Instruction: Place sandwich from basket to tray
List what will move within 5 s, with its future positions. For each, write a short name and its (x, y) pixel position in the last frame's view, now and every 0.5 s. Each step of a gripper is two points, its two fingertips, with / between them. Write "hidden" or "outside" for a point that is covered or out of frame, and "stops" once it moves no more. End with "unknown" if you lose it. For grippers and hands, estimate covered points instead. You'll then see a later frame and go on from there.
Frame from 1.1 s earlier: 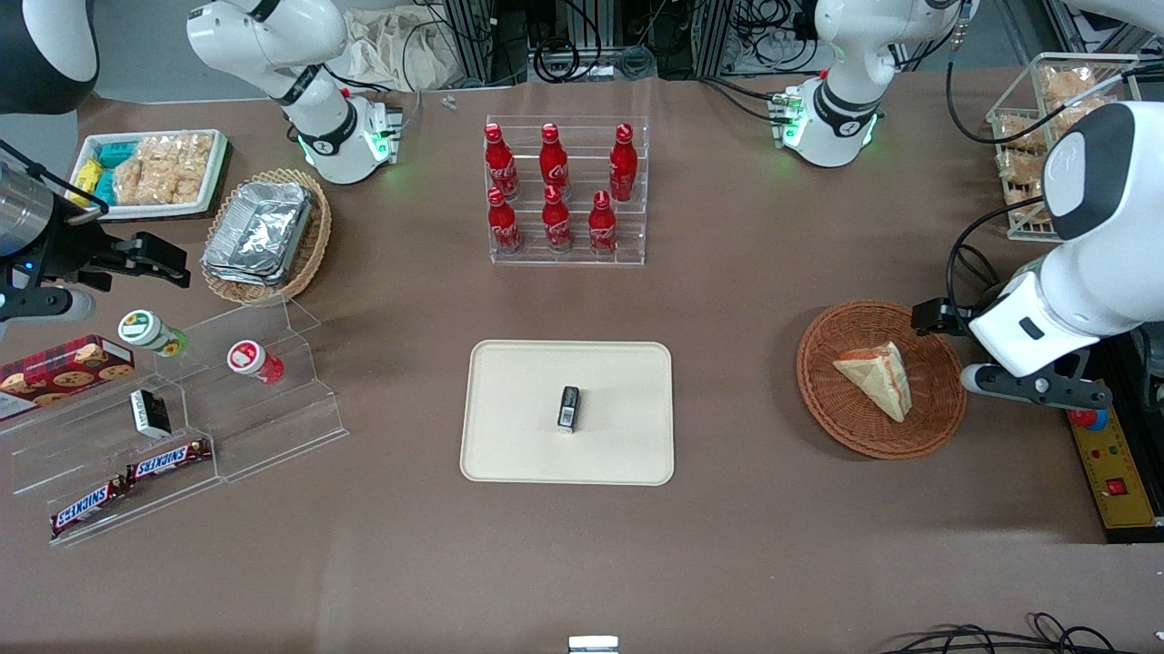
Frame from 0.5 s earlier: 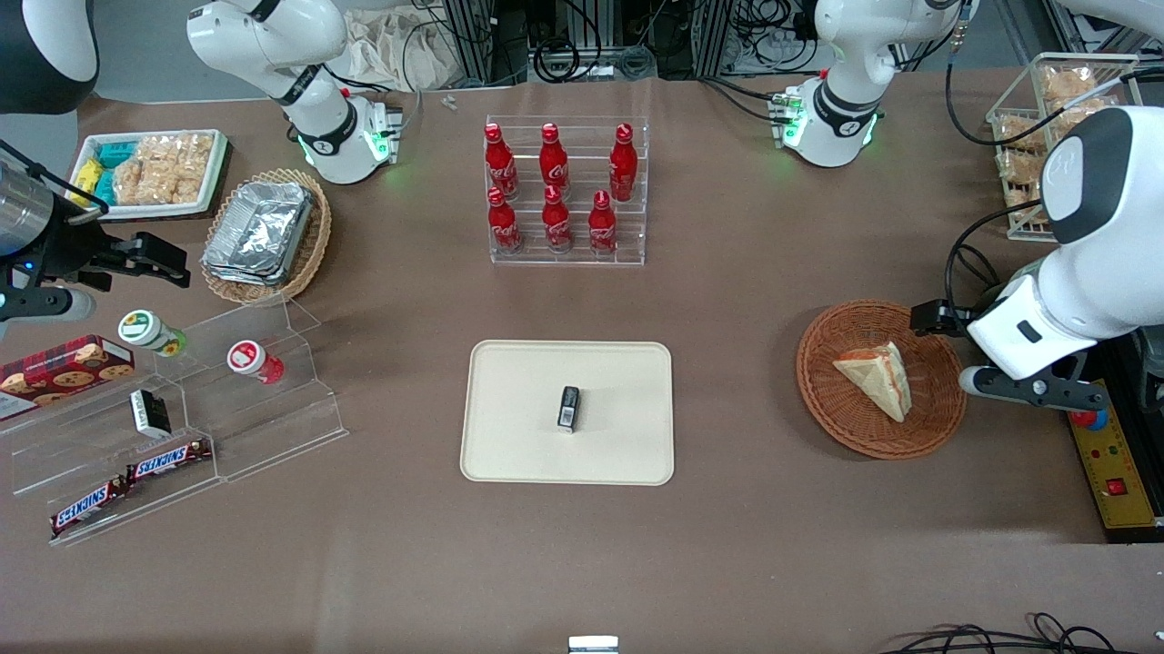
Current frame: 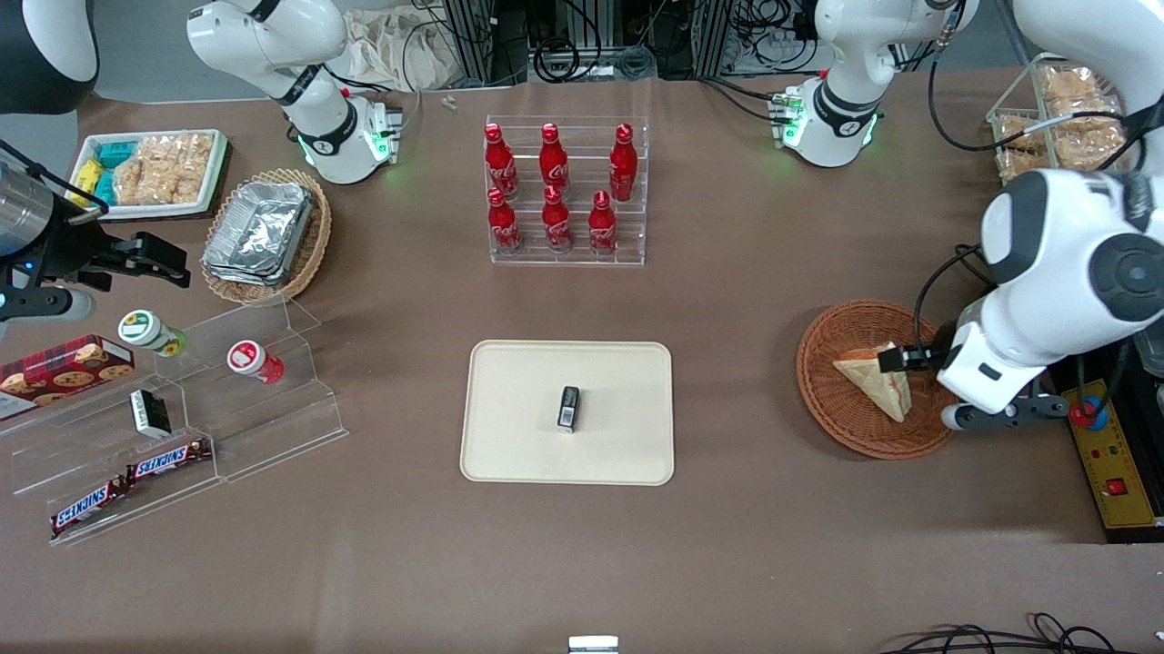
triangular sandwich: (877, 378) (877, 378) (877, 378) (877, 380) (878, 383) (898, 384) (893, 377) (771, 385) (701, 404) (638, 422) (637, 425)
gripper: (888, 377)/(948, 368) (873, 388)/(917, 362) (866, 374)/(905, 346) (862, 384)/(896, 353) (869, 381)/(882, 368) (903, 379)/(911, 371) (907, 369)/(917, 362) (753, 372)/(766, 368) (656, 407)/(667, 405) (635, 409)/(645, 407) (626, 413)/(655, 408)

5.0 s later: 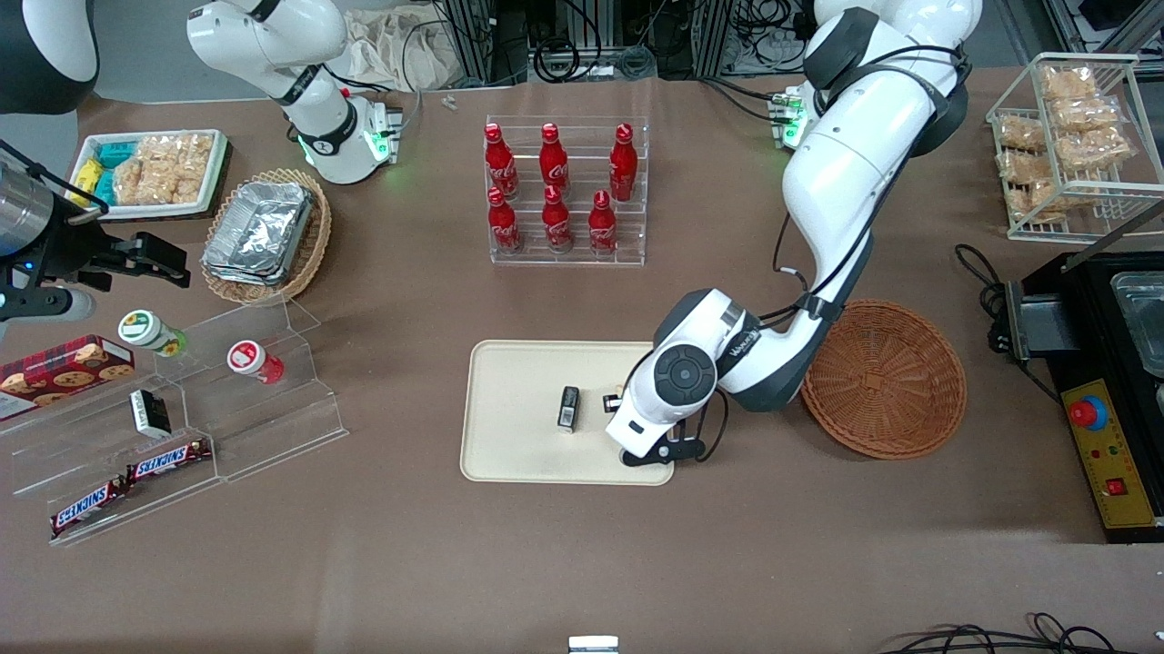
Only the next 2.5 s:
gripper: (626, 412)/(654, 408) (672, 433)/(722, 417) (806, 412)/(864, 394) (941, 347)/(1004, 342) (945, 327)/(1011, 327) (950, 316)/(1016, 319)

